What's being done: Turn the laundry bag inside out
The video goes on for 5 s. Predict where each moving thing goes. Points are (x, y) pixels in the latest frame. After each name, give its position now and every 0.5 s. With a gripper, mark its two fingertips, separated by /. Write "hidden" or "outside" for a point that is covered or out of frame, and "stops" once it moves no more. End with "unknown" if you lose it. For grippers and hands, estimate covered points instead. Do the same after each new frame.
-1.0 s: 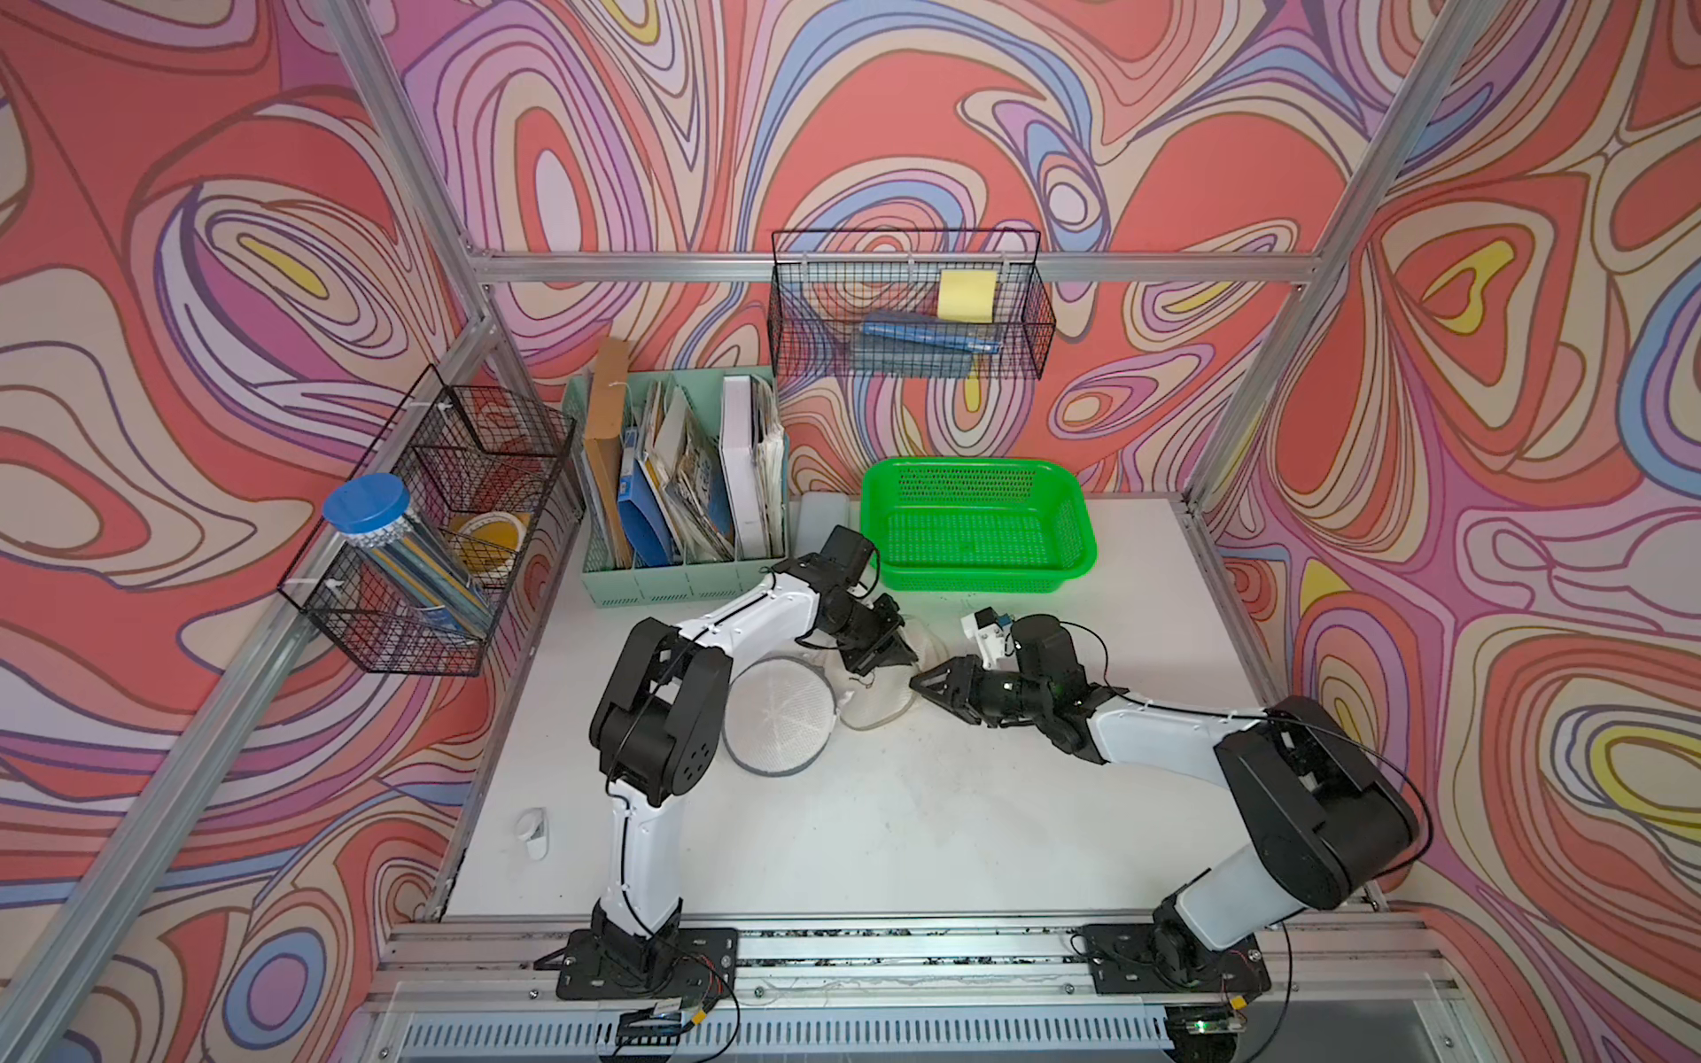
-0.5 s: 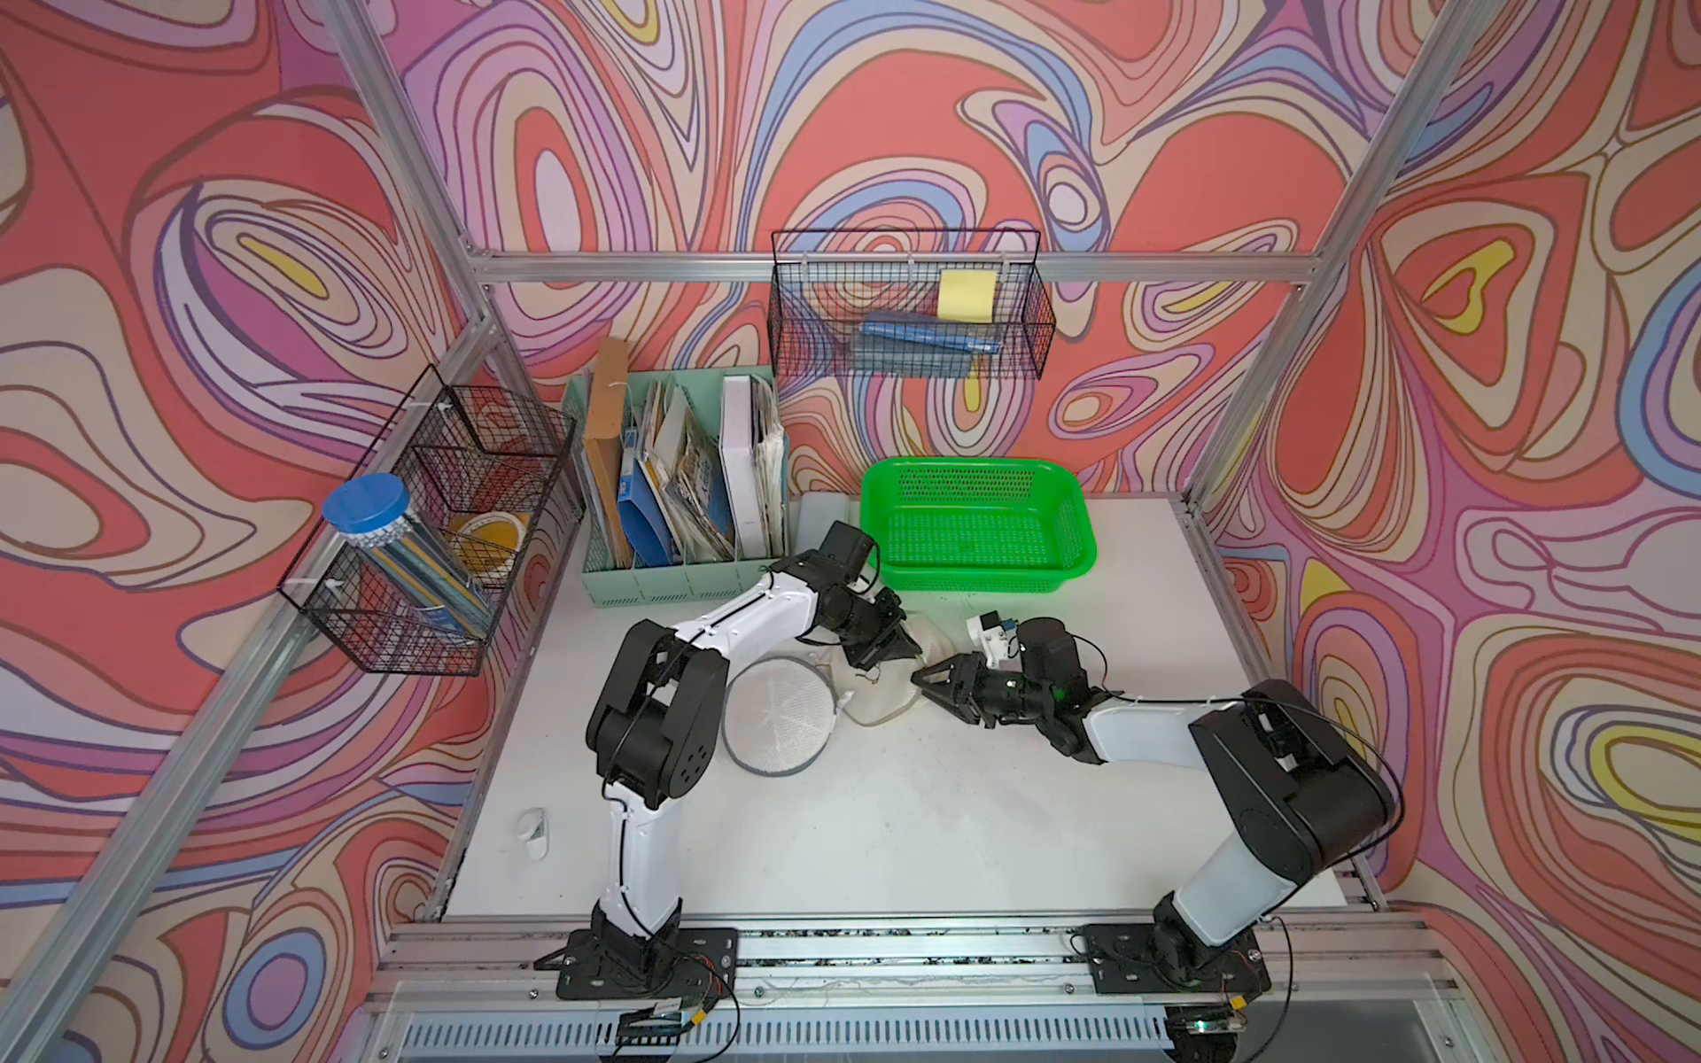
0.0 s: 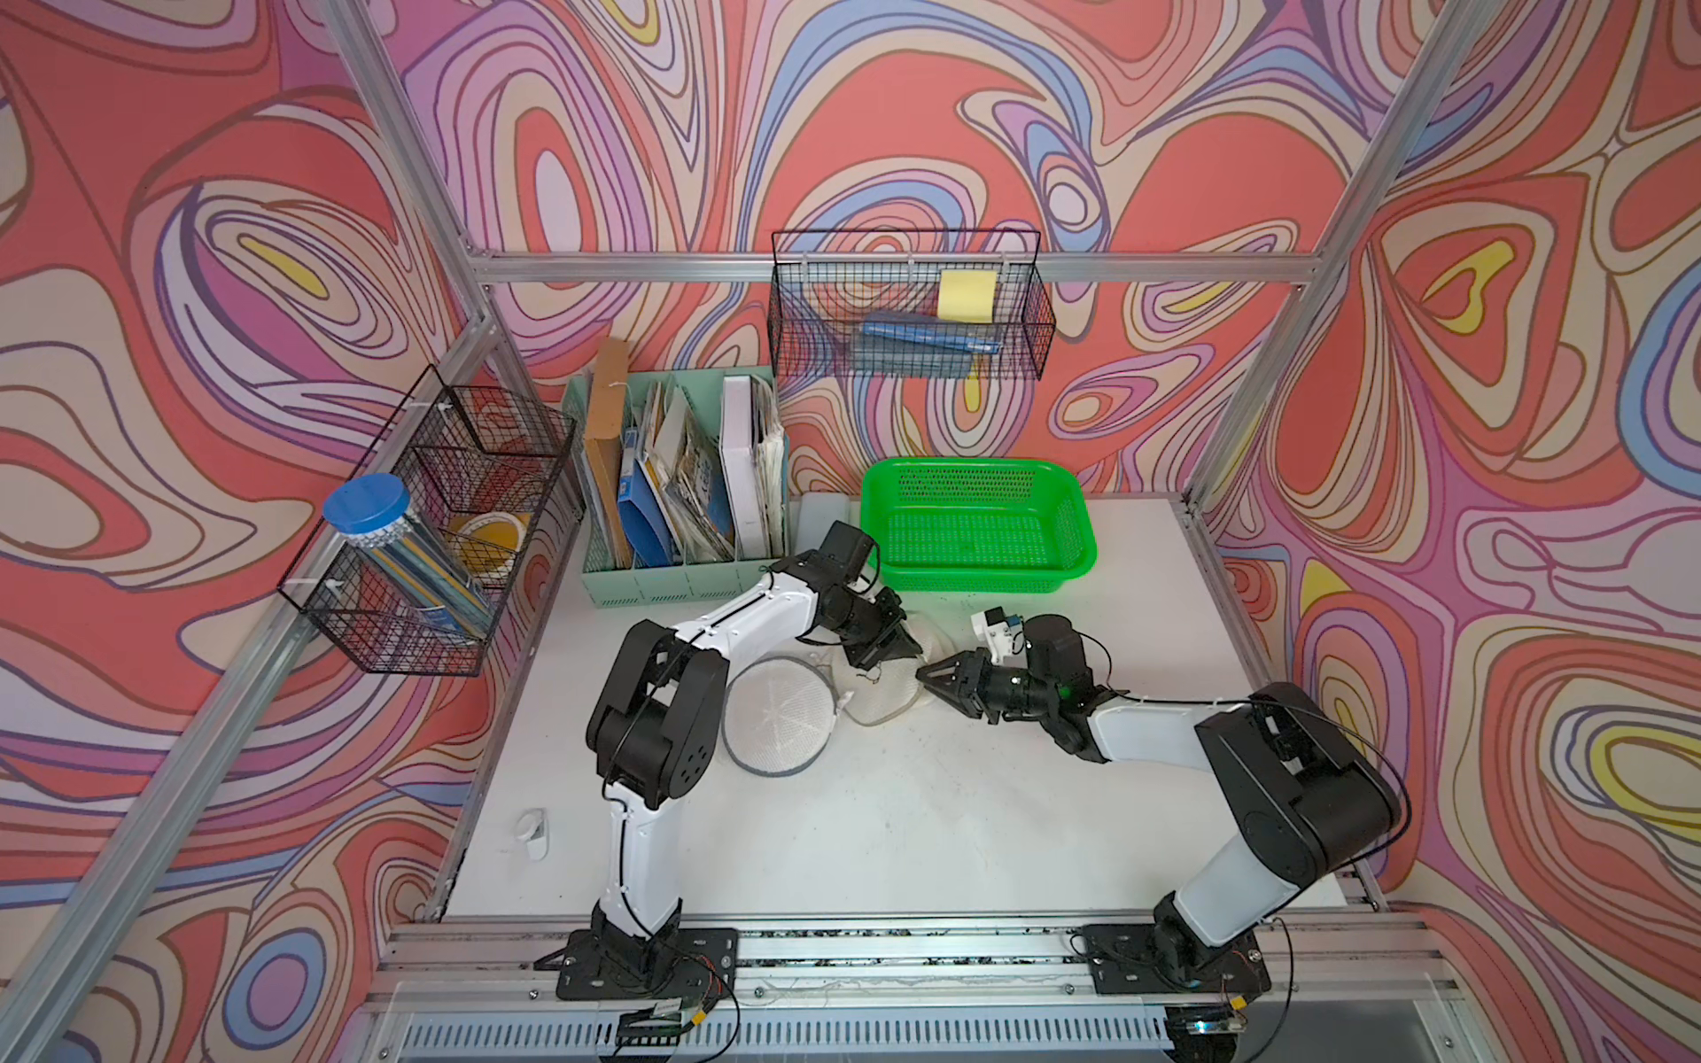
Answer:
robot's left gripper: (920, 653)/(920, 652) (920, 653)/(920, 652) (910, 627)/(910, 626) (889, 624)/(898, 602) (923, 682)/(946, 669) (934, 663)/(935, 663) (877, 642)/(879, 638) (924, 662)/(946, 652) (923, 696)/(929, 695) (923, 678)/(946, 673) (942, 694)/(943, 694)
robot's right gripper: (919, 675)/(926, 684) (922, 678)/(924, 679) (929, 683)/(930, 684) (937, 693)/(938, 694) (934, 692)/(935, 693) (935, 694)/(937, 695) (944, 708)/(945, 709) stops

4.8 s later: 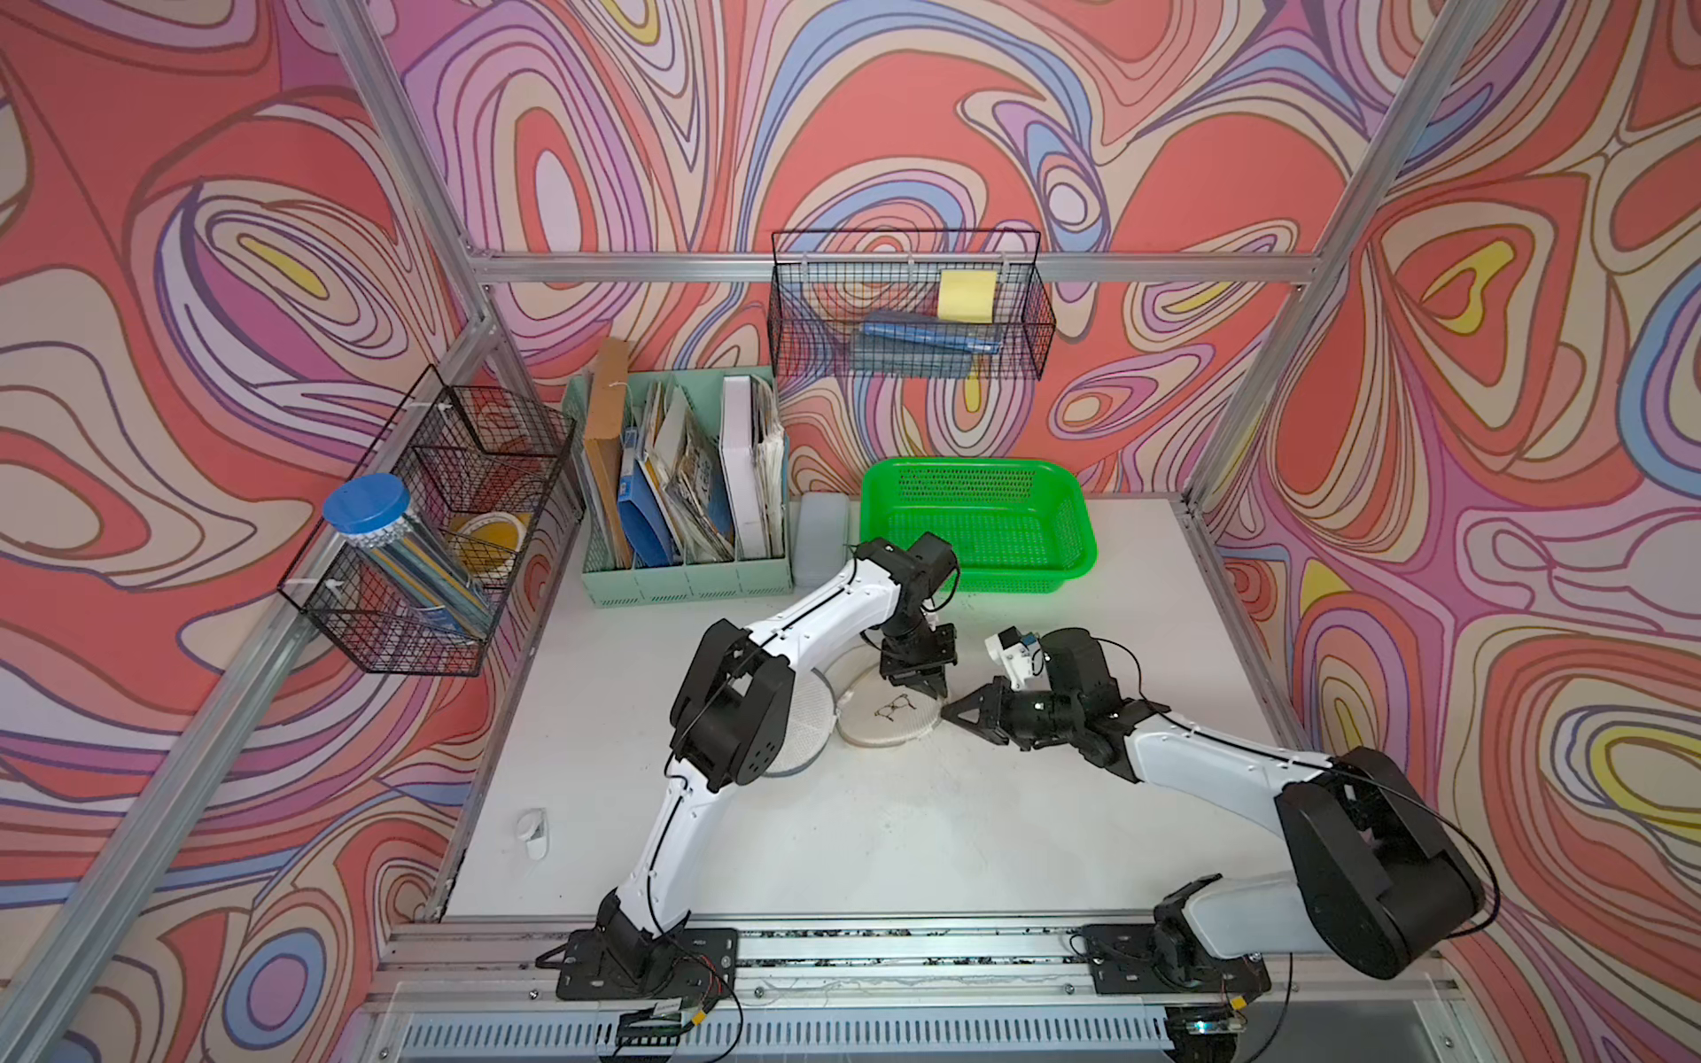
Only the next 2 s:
robot's left gripper: (939, 695)/(945, 694) (920, 668)/(921, 668) (877, 641)/(919, 621) (687, 645)/(749, 620) (624, 669)/(686, 652)
robot's right gripper: (945, 714)/(946, 715) (950, 708)/(952, 710) (942, 691)/(959, 700) (987, 639)/(1049, 648) (1059, 615)/(1127, 616)

